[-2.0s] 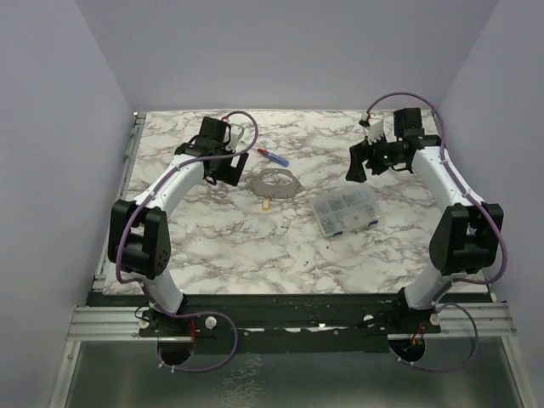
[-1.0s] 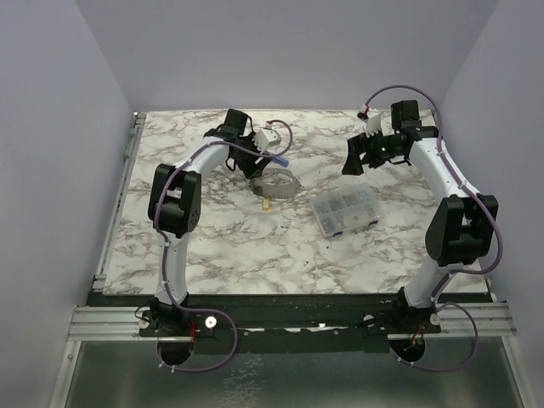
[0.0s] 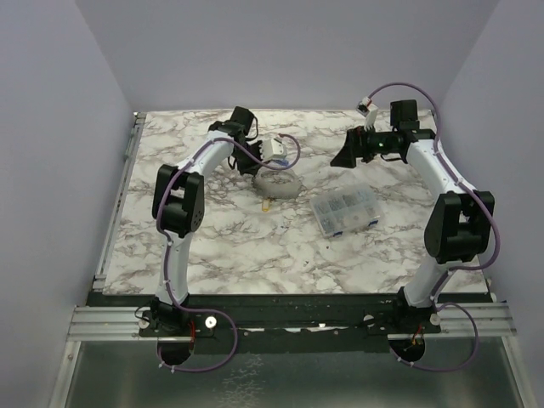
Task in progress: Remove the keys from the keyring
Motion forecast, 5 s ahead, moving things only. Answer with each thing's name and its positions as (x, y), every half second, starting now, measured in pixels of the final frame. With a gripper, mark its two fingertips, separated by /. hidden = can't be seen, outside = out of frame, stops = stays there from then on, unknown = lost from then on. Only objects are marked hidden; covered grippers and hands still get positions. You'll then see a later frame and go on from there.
large flat metal keyring plate: (277, 183) (275, 172) (268, 170) (276, 178) (285, 182) (288, 178) (297, 174) (308, 181) (308, 179) (311, 163) (311, 133)
small key with yellow head: (266, 204) (268, 201) hidden hidden (274, 207) hidden (283, 194) (291, 202) hidden (298, 171) hidden
robot's left gripper: (257, 174)/(257, 174) (265, 157)/(265, 157) (270, 160)/(270, 160) (277, 173)/(277, 173) (281, 172)/(281, 172) (283, 152)/(275, 165) (244, 118)/(249, 147) (281, 153)/(282, 172) (291, 171)/(292, 179) (294, 168)/(294, 168) (292, 131)/(292, 131)
robot's right gripper: (332, 163)/(345, 156) (324, 158)/(334, 148) (313, 169)/(319, 149) (306, 178)/(307, 149) (293, 187)/(290, 170) (292, 173)/(292, 172) (304, 164)/(305, 164) (312, 174)/(312, 174) (307, 174)/(307, 173) (308, 164)/(311, 150) (334, 124)/(344, 109)

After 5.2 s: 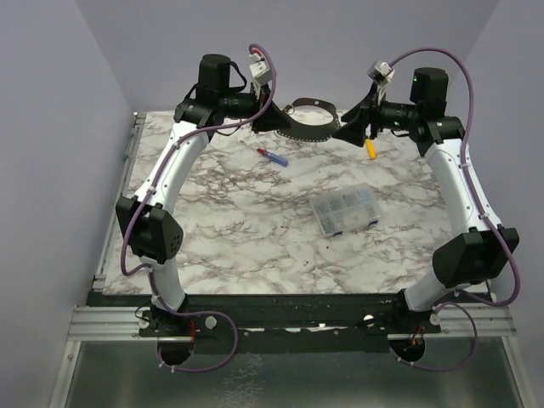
large flat metal keyring plate: (309, 120) (313, 116) (318, 103) (319, 103) (317, 96) (315, 88) (317, 87) (318, 85) stops
small key with yellow head: hidden (322, 144) (303, 134) (309, 139) (317, 136) (313, 125) stops
robot's left gripper: (291, 123)/(291, 124) (294, 119)/(294, 119) (297, 108)/(297, 108) (298, 108)/(298, 109) (297, 107)/(297, 107) (293, 94)/(293, 94) (299, 98)/(299, 98) stops
robot's right gripper: (333, 133)/(342, 118) (338, 125)/(338, 117) (331, 131)/(329, 128) (330, 127)/(329, 125) (332, 127)/(329, 123) (323, 135)/(331, 124) (304, 131)/(317, 114) (307, 124)/(314, 116) (305, 127)/(313, 117) (302, 133)/(315, 116) (300, 128)/(317, 115)

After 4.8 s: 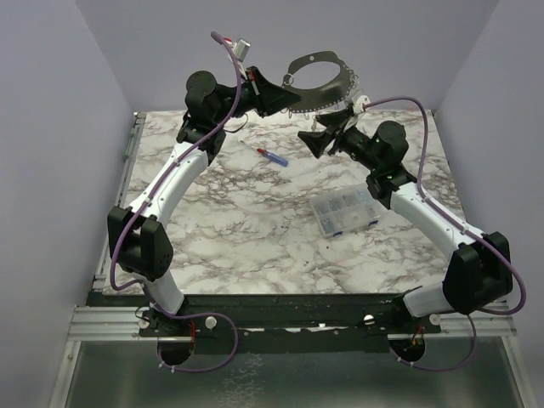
large flat metal keyring plate: (318, 82) (317, 80) (308, 90) (296, 111) (305, 159) (296, 164) (294, 168) (292, 176) (296, 182) (300, 186) (303, 183)
small key with yellow head: (314, 124) (318, 117) (319, 120) (313, 128) (310, 135) (305, 148) (303, 153) (302, 156) (303, 161) stops
robot's left gripper: (299, 94)/(299, 94) (298, 92)/(299, 92) (290, 102)/(291, 102) (275, 122)/(281, 123) (247, 127)/(257, 135) (269, 142)/(273, 151) (282, 152)/(284, 162) (287, 147)/(288, 158) (299, 158)/(299, 169) (301, 160)/(300, 171) (300, 168)/(300, 168)
robot's right gripper: (299, 131)/(316, 116) (310, 119)/(316, 115) (315, 118)/(316, 117) (308, 130)/(309, 129) (305, 141)/(305, 140) (300, 154)/(300, 153) (299, 160)/(299, 159) (300, 163)/(300, 162) (301, 166)/(300, 164) stops

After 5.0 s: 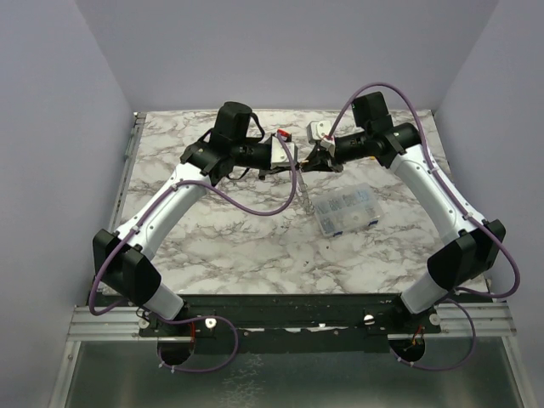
large flat metal keyring plate: (303, 184) (307, 173) (302, 171) (309, 163) (308, 168) (302, 169) (301, 171) (305, 177) (306, 179) (303, 177) (296, 173)
small key with yellow head: (305, 164) (313, 162) (310, 153) (317, 146) (310, 145) (311, 147) (313, 153) (314, 156) hidden hidden (311, 161)
robot's left gripper: (300, 168)/(300, 168) (300, 160)/(300, 160) (298, 150)/(298, 150) (304, 140)/(304, 140) (300, 149)/(300, 149) (292, 151)/(301, 166) (295, 142)/(297, 158) (299, 150)/(300, 161) (311, 160)/(311, 167) (307, 162)/(307, 169) (304, 164)/(304, 164)
robot's right gripper: (301, 168)/(301, 167) (310, 167)/(310, 166) (307, 156)/(307, 155) (305, 154)/(306, 153) (306, 150)/(306, 148) (306, 149)/(306, 148) (310, 158)/(310, 156) (311, 161)/(311, 160) (309, 165)/(309, 163) stops

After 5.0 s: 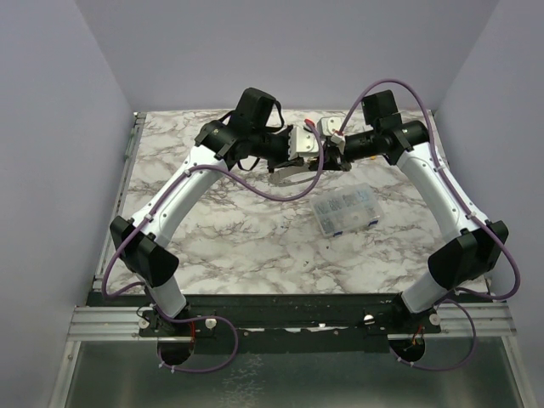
large flat metal keyring plate: (296, 173) (300, 167) (309, 150) (305, 154) (305, 150) (304, 150) (304, 153) (307, 158) (314, 161) (317, 161) (305, 161)
small key with yellow head: (311, 161) (313, 153) (313, 141) (314, 141) (312, 142) (313, 141) (317, 139) (320, 138) (318, 138) (317, 137) (313, 140)
robot's left gripper: (304, 164)/(304, 164) (301, 156)/(301, 156) (305, 139)/(305, 139) (307, 129)/(307, 129) (304, 127)/(304, 127) (303, 127)/(303, 127) (303, 129)/(303, 129) (304, 142)/(304, 142) (307, 156)/(308, 157) (303, 135)/(309, 144) (304, 140)/(311, 147)
robot's right gripper: (309, 167)/(309, 165) (311, 159)/(311, 158) (312, 147)/(312, 146) (308, 147)/(309, 146) (307, 149)/(307, 147) (310, 148)/(310, 147) (315, 142)/(315, 140) (316, 144)/(316, 143) (317, 145)/(317, 143) (314, 143)/(315, 141) (308, 147)/(309, 146)

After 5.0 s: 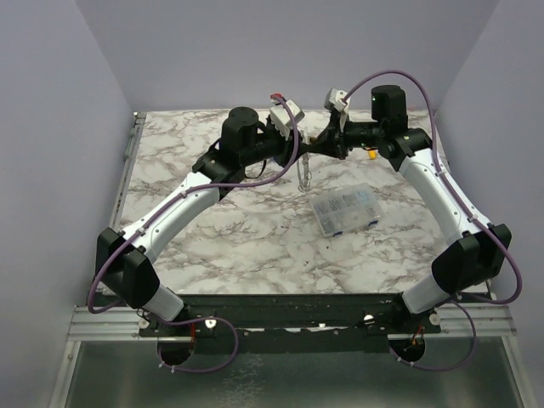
large flat metal keyring plate: (303, 161) (299, 157) (304, 160) (305, 165) (307, 168) (303, 163) (306, 166) (311, 163) (313, 158) (312, 152) (312, 149)
small key with yellow head: (313, 140) (312, 141) (314, 142) (314, 145) (314, 146) (314, 148) (315, 150) (318, 150) (321, 146) stops
robot's left gripper: (304, 140)/(310, 147) (306, 143)/(306, 143) (302, 145)/(304, 149) (303, 139)/(310, 150) (305, 141)/(313, 155) (308, 146)/(310, 150) (308, 147)/(311, 152) (313, 150)/(313, 150) (308, 147)/(308, 147) (306, 142)/(306, 142) (307, 137)/(307, 137)
robot's right gripper: (308, 148)/(308, 147) (308, 148)/(308, 147) (310, 149)/(310, 148) (310, 151)/(310, 150) (310, 153)/(310, 152) (311, 155)/(311, 153) (311, 157)/(312, 156) (313, 159)/(313, 157) (319, 151)/(319, 150) (316, 152)/(316, 151) (314, 152)/(315, 151)

